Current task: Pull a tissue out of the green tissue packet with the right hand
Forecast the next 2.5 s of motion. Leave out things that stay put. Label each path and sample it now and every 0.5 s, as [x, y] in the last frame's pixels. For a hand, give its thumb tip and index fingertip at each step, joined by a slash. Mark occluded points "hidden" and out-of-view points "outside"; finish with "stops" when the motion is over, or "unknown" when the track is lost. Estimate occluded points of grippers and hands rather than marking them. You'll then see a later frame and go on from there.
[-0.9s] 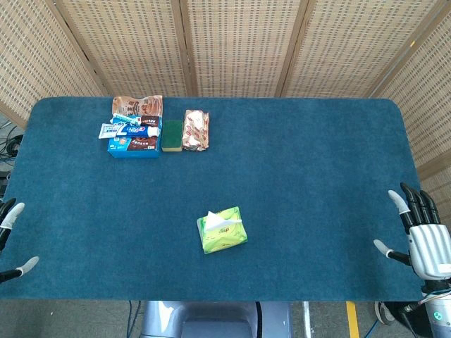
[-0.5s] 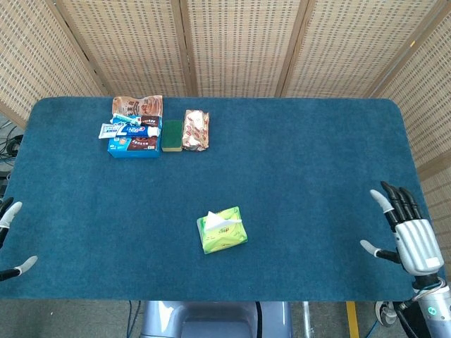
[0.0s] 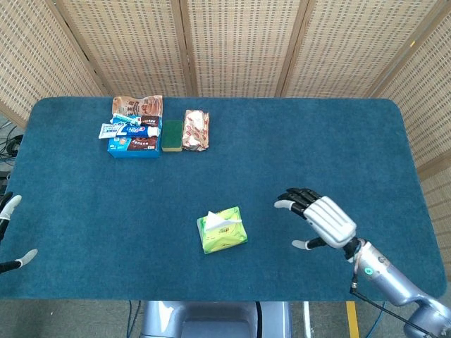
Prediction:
white tissue: [221, 222] [221, 222] [221, 223] [217, 216] [242, 166] [276, 161]
right robot hand: [294, 243]/[276, 205] [256, 239]/[238, 208] [235, 225]/[234, 221] [232, 212]/[229, 210] [255, 153]/[256, 147] [288, 153]/[288, 148]

